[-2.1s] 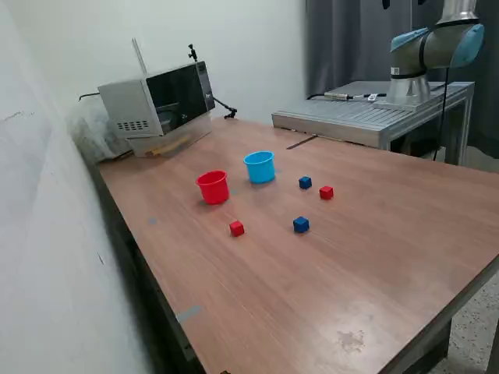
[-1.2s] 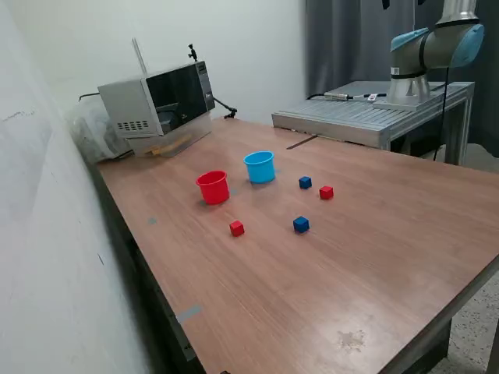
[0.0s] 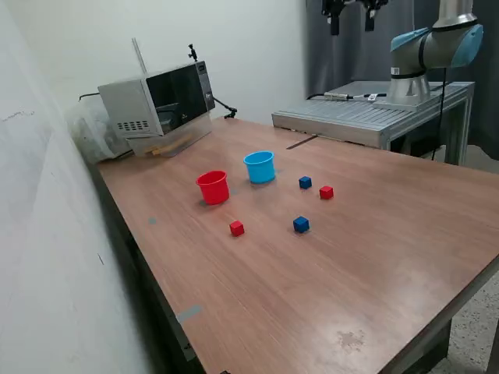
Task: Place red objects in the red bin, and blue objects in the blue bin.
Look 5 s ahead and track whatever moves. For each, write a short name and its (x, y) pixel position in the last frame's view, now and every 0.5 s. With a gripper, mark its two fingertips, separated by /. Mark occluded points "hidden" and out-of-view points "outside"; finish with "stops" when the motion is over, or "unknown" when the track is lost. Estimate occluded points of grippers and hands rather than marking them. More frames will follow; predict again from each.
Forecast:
blue cube: (305, 182) (305, 182) (305, 182) (305, 182) (305, 182) (305, 182) (305, 182) (305, 182) (301, 170) (297, 158) (292, 146)
gripper: (337, 34)/(369, 30) (305, 107)/(327, 111) (295, 137)/(315, 144) (300, 153)/(319, 161) (299, 163)/(321, 170) (300, 170)/(323, 177) (296, 171)/(319, 177) (294, 175)/(317, 182) (305, 184)/(305, 184) (304, 182)/(304, 182) (290, 147)/(290, 147)

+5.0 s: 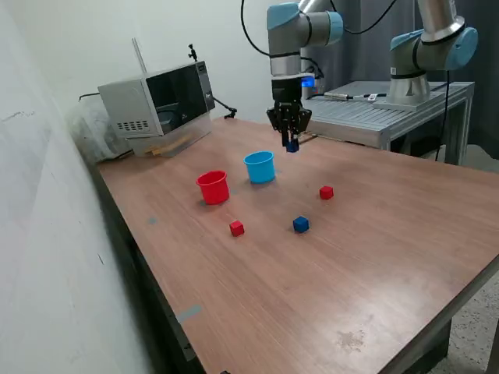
gripper: (290, 147)/(290, 147) (261, 139)/(261, 139) (259, 142)/(259, 142) (251, 132)/(268, 136) (288, 89)/(316, 88) (323, 51)/(361, 45) (297, 96)/(332, 94) (285, 169)/(316, 175) (285, 200)/(314, 210) (285, 211)/(313, 221) (300, 224)/(300, 224)

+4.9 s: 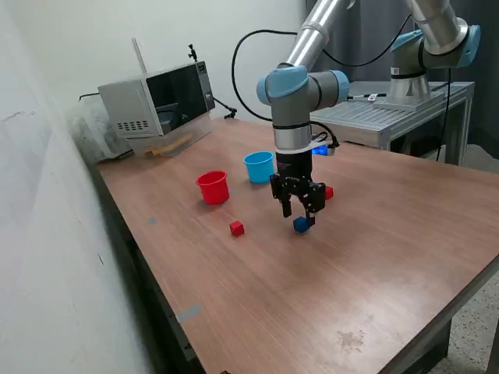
blue cube: (301, 224) (301, 224) (296, 186) (282, 143) (263, 138) (261, 140) hidden hidden hidden hidden hidden
gripper: (294, 220)/(306, 224) (301, 224)/(301, 224) (297, 184)/(297, 184) (278, 137)/(278, 137) (259, 136)/(259, 136) (260, 139)/(260, 139) (258, 136)/(265, 139) (268, 119)/(289, 122) (315, 105)/(349, 103) (323, 145)/(357, 144) (313, 174)/(342, 177)

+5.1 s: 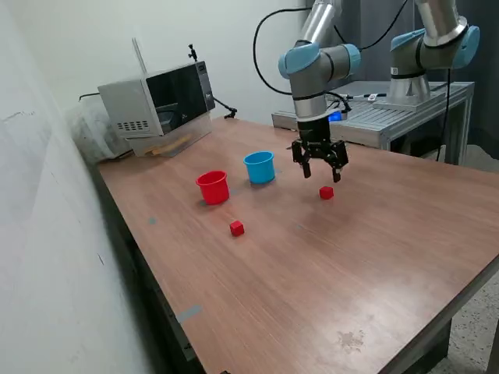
red cube: (327, 192) (327, 192) (323, 186) (303, 155) (283, 124) (220, 124) (207, 154) (209, 163) hidden hidden hidden
gripper: (310, 177)/(338, 181) (307, 185)/(332, 190) (323, 193)/(323, 193) (324, 189)/(324, 189) (285, 127)/(285, 127) (221, 125)/(221, 125) (206, 156)/(206, 156) (207, 162)/(207, 162) (201, 146)/(210, 154) (212, 112)/(228, 117) (240, 81)/(264, 80)

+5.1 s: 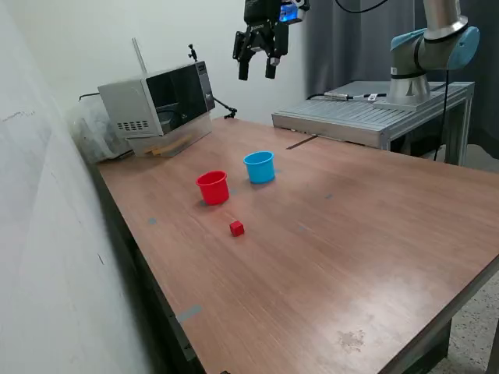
red cube: (237, 228) (237, 228) (237, 228) (237, 228) (237, 228) (237, 228) (236, 228) (235, 227) (227, 189) (219, 151) (209, 158)
gripper: (244, 80)/(269, 78) (257, 119)/(285, 120) (245, 185)/(271, 192) (232, 203)/(254, 213) (226, 209)/(247, 221) (225, 215)/(246, 227) (234, 226)/(234, 226) (235, 226)/(235, 226) (227, 197)/(227, 197) (218, 150)/(218, 150) (206, 155)/(206, 155)

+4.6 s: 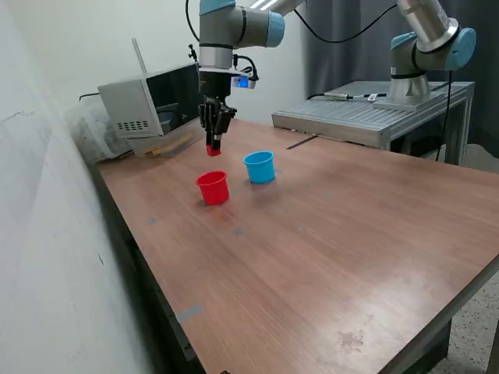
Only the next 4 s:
red cube: (214, 150) (208, 161) (211, 169) hidden hidden hidden hidden hidden hidden
gripper: (213, 148)/(213, 148) (208, 159)/(208, 159) (210, 169)/(210, 169) (205, 160)/(215, 169) (222, 108)/(236, 113) (281, 29)/(302, 28) (338, 11)/(364, 8) (374, 12)/(405, 9) (373, 13)/(404, 10)

